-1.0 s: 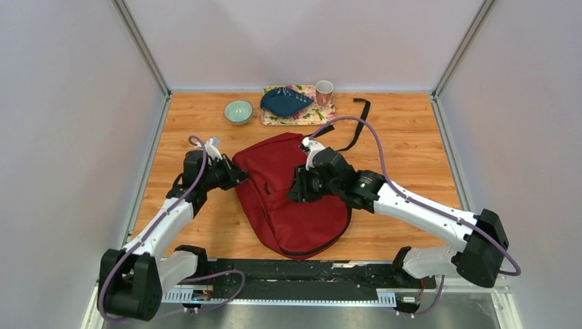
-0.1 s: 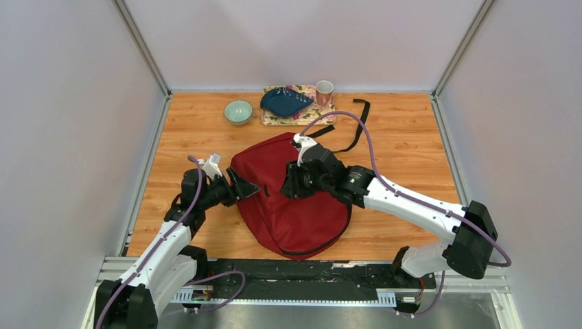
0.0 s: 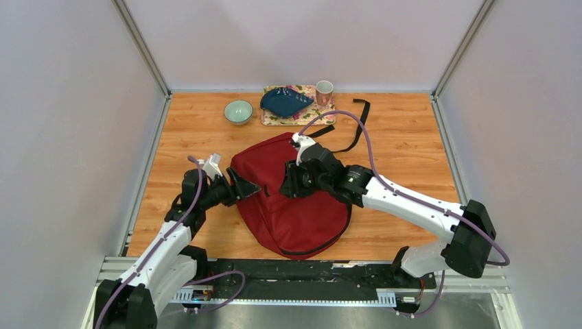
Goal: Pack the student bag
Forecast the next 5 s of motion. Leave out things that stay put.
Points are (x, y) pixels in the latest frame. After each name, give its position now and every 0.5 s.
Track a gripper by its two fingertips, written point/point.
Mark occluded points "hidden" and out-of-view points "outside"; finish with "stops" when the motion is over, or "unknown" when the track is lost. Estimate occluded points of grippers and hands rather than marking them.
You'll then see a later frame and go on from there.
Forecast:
robot's left gripper: (250, 192)/(259, 187) (255, 188)/(255, 188) (255, 188)/(255, 188) (253, 188)/(253, 188) (253, 190)/(253, 190) (250, 192)/(257, 187) (257, 198)/(264, 192) (260, 194)/(263, 191) (261, 193)/(261, 193) (257, 194)/(257, 194) (253, 195)/(253, 195)
robot's right gripper: (281, 191)/(288, 188) (272, 191)/(280, 188) (264, 192)/(273, 188) (261, 193)/(271, 189) (267, 188)/(270, 186) (269, 187)/(269, 187) (269, 188)/(269, 188) (268, 189)/(268, 189) (281, 185)/(281, 185) (304, 172)/(304, 172) (325, 169)/(325, 169)

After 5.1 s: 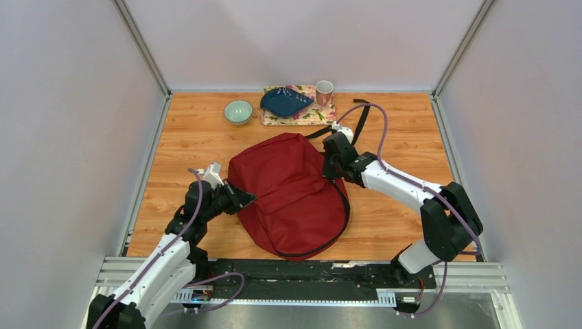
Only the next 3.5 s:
red backpack: (289, 195) (289, 195) (289, 195) (290, 192) (293, 186) (299, 184) stops
robot's left gripper: (254, 196)/(254, 196) (244, 202)/(256, 195) (226, 198)/(241, 191) (244, 207)/(258, 199) (257, 166)/(272, 160) (230, 182)/(248, 177) (203, 177)/(224, 171) (198, 181)/(220, 174)
robot's right gripper: (327, 169)/(327, 169) (355, 176)/(371, 181) (346, 180)/(360, 186) (326, 201)/(337, 207) (315, 209)/(330, 212) (350, 181)/(368, 185) (369, 152)/(395, 158) (375, 147)/(404, 152)

